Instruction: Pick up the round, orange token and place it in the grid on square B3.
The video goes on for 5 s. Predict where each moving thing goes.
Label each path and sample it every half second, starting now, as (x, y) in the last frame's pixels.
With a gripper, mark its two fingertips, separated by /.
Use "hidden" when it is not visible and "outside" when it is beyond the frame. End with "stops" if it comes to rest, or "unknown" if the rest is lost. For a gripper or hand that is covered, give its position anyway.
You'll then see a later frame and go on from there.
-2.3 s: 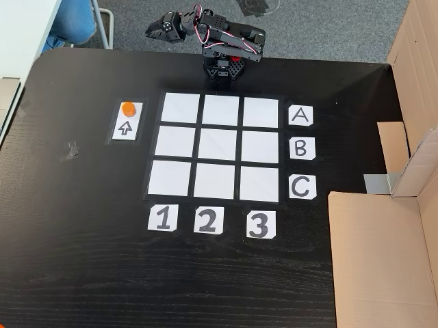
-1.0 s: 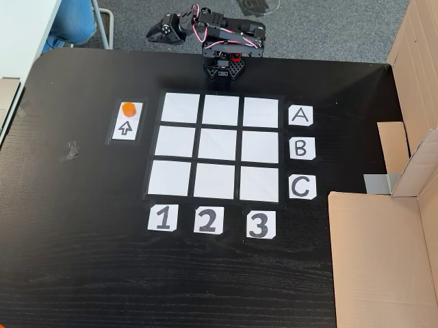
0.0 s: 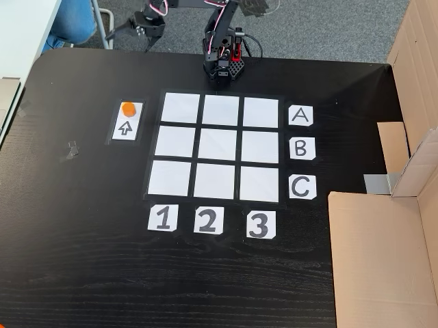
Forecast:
round orange token: (129, 109) (129, 109) (129, 109) (129, 109) (129, 109) (127, 111) (125, 111) (140, 106) (200, 98) (251, 111) (261, 132)
gripper: (145, 52)/(111, 52) (136, 65)/(102, 75) (130, 69)/(101, 89) (132, 86)/(108, 112) (135, 96)/(113, 124) (134, 102)/(112, 129) (129, 111)/(125, 116) (132, 107)/(129, 112) (196, 98)/(199, 101) (256, 110)/(261, 115) (259, 133)/(264, 138)

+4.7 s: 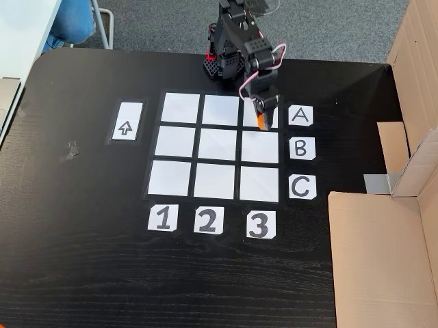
round orange token: (264, 122) (259, 139) stops
gripper: (261, 121)/(265, 126) (256, 138)/(260, 143) (256, 140)/(260, 146) (252, 134)/(263, 152) (235, 123)/(248, 143) (155, 73)/(152, 53) (144, 36)/(144, 36) stops

